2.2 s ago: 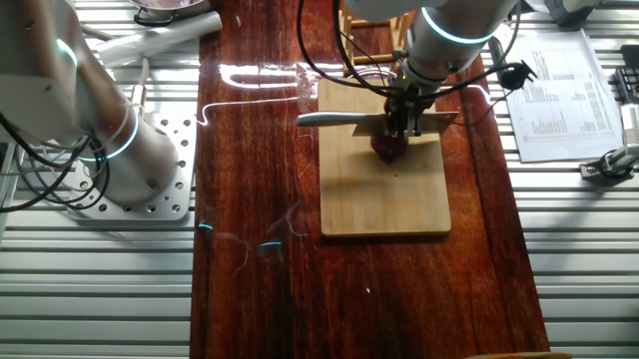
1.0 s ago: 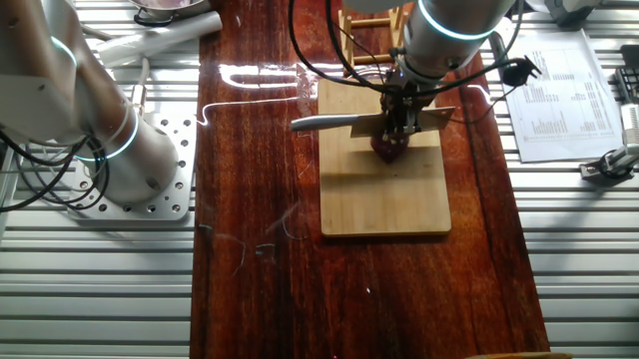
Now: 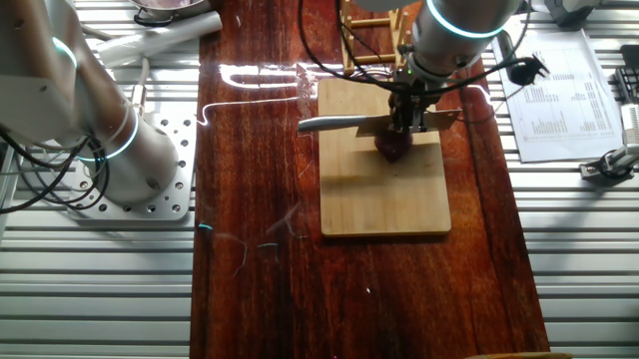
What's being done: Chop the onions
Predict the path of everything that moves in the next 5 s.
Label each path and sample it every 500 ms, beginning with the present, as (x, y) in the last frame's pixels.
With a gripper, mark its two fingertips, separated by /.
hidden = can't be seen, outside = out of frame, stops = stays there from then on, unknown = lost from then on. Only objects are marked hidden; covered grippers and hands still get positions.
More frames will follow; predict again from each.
gripper: (394, 130)/(394, 130) (398, 133)/(398, 134) (398, 132)/(398, 132) (395, 121)/(398, 137) (392, 112)/(396, 130) (390, 104)/(395, 123) (398, 105)/(399, 112) (399, 109)/(399, 109) (398, 111)/(398, 111) stops

